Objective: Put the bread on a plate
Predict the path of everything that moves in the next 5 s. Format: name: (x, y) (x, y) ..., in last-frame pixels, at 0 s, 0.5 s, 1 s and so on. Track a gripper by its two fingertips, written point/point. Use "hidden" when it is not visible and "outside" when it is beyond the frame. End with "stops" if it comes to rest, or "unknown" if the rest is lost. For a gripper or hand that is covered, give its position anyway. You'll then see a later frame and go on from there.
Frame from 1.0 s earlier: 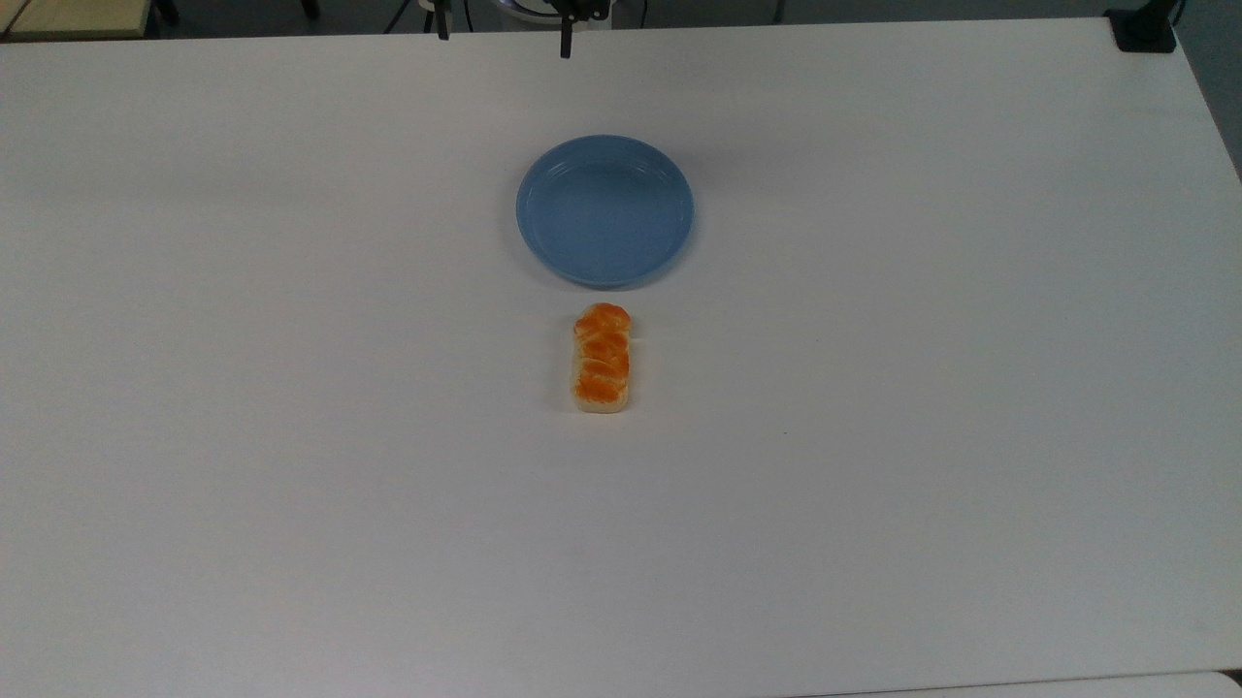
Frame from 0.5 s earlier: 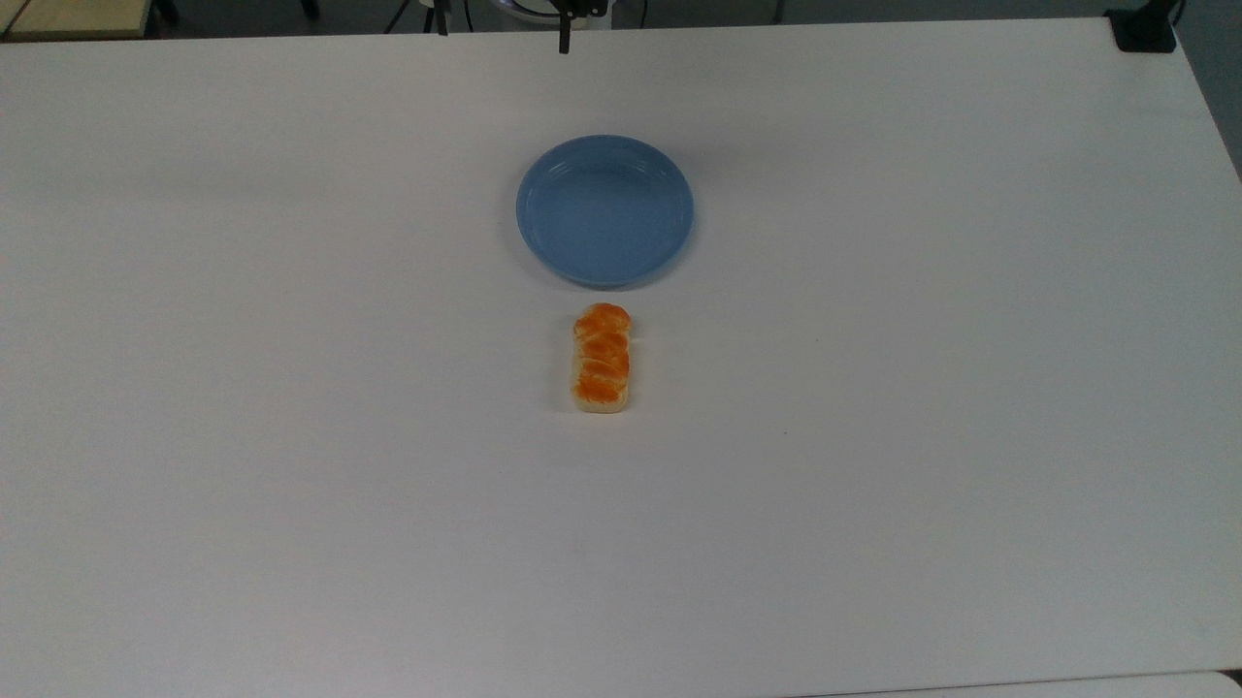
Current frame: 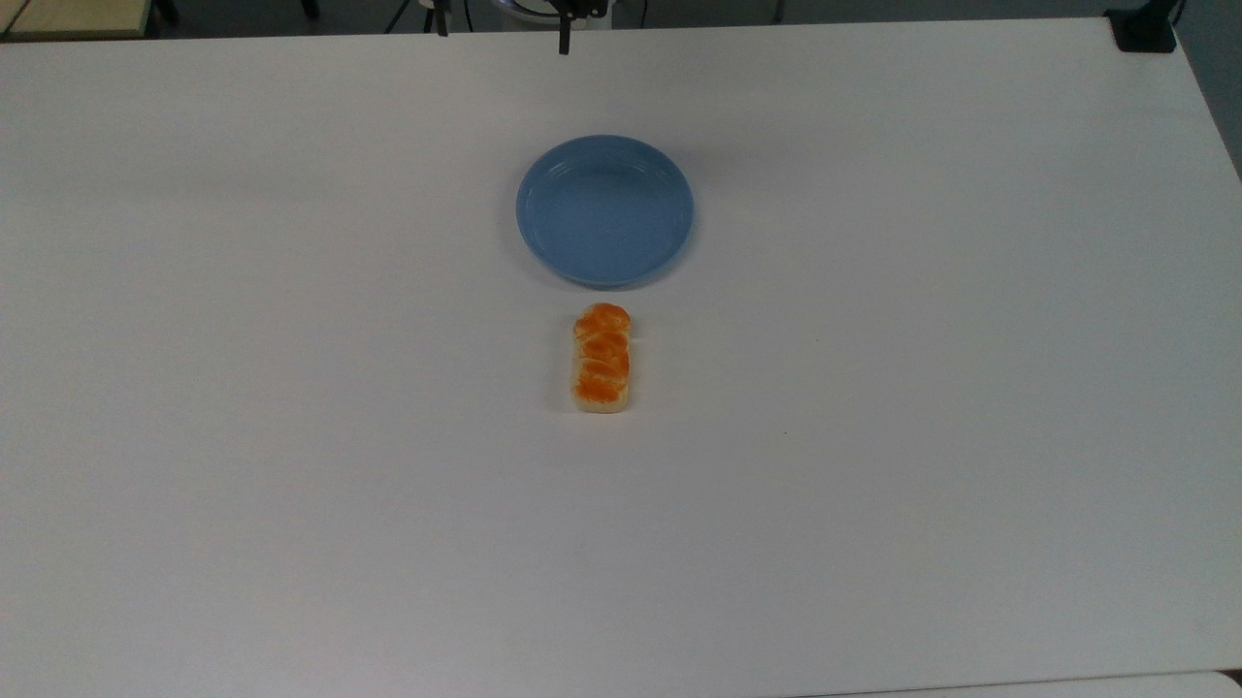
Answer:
golden bread roll: (602, 357) (602, 357) (602, 357) (602, 357) (602, 357) (610, 361) (608, 316) (605, 232) (612, 205) stops
gripper: (455, 35)/(559, 47) (465, 84)/(568, 94) (521, 221)/(617, 227) (573, 324)/(661, 327) (586, 358)/(665, 360) (608, 367)/(659, 368) (602, 336)/(654, 337) (605, 237)/(654, 234) (618, 219)/(669, 215) (608, 218)/(678, 212) (569, 151)/(659, 148)

